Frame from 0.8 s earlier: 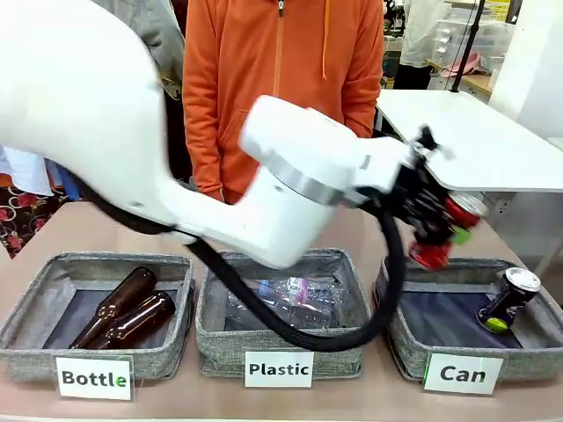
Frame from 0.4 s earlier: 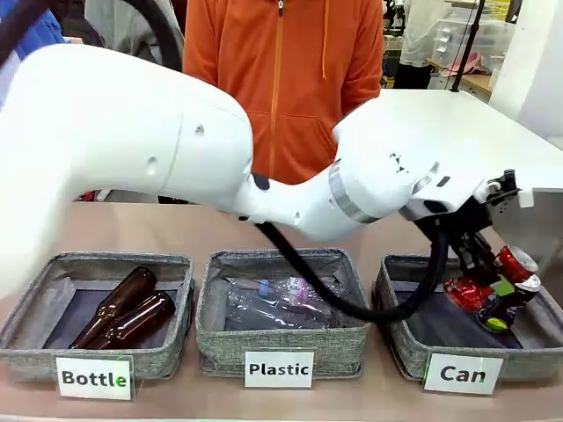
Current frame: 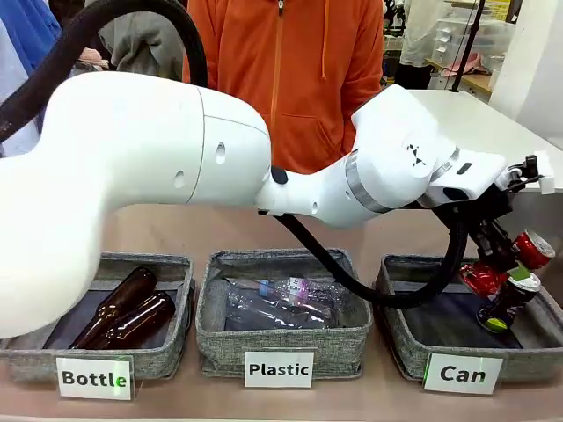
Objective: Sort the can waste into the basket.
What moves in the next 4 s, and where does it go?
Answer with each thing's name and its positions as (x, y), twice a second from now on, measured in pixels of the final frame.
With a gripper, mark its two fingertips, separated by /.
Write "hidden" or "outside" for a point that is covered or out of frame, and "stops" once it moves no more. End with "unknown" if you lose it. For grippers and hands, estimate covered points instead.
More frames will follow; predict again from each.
red soda can: (508, 264) (491, 292) (491, 310) (495, 325) (498, 338) stops
robot's left gripper: (529, 277)/(526, 267) (524, 282)/(519, 261) (511, 273)/(504, 239) (449, 244)/(445, 215) (321, 237)/(321, 217) (169, 173)/(176, 186) (107, 172)/(121, 195) (120, 169)/(133, 191) (118, 170)/(132, 192)
robot's right gripper: outside outside outside outside (497, 218)/(497, 185) (382, 215)/(376, 184) (367, 194)/(370, 155) (355, 199)/(356, 159) (356, 199)/(358, 159)

